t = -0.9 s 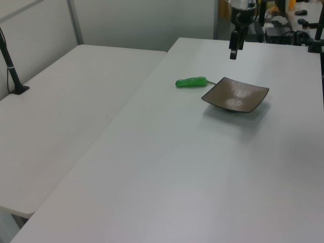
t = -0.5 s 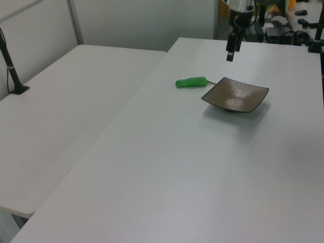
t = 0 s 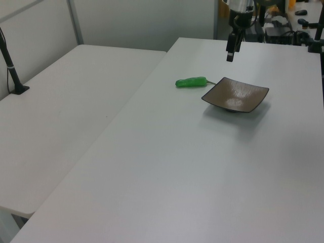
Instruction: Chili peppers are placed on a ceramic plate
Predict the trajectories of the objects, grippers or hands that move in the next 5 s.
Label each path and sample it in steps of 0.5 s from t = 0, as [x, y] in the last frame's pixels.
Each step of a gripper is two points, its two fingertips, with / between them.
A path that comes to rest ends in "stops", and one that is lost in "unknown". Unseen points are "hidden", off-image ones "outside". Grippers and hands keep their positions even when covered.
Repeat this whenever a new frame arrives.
green chili pepper: [193, 82] [193, 82] [193, 82] [193, 82] [193, 82] [193, 82] [192, 79] [193, 70] [207, 70] [230, 97] [230, 97]
gripper: [236, 52]/[230, 62] [232, 55]/[229, 66] [224, 55]/[226, 67] [214, 57]/[214, 68] [196, 69]/[191, 80] [191, 78]/[186, 88] [188, 82]/[186, 86] [187, 68]/[185, 72] [202, 67]/[201, 70] [221, 69]/[222, 79] [233, 59]/[232, 67]

